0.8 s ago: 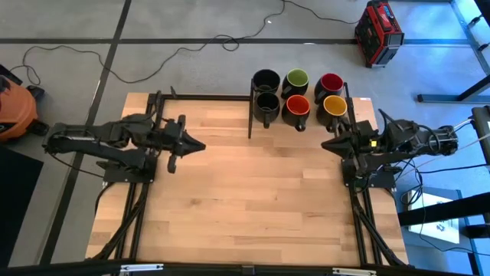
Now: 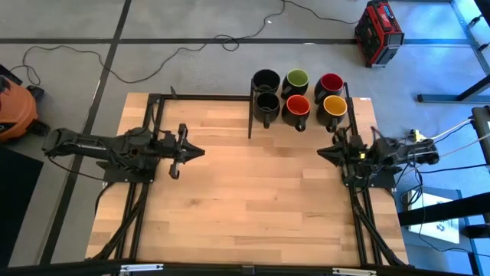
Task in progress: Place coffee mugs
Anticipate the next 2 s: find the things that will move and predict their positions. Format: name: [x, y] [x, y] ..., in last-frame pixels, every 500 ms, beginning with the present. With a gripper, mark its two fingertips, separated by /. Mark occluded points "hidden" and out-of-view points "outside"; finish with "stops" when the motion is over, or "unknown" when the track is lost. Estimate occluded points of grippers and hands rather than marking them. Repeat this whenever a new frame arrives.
robot's left gripper: [205, 152]/[205, 153] [198, 155]/[197, 156] stops
robot's right gripper: [319, 153]/[319, 152] [309, 161]/[309, 160] [309, 166]/[309, 166] [309, 168]/[309, 167] unknown

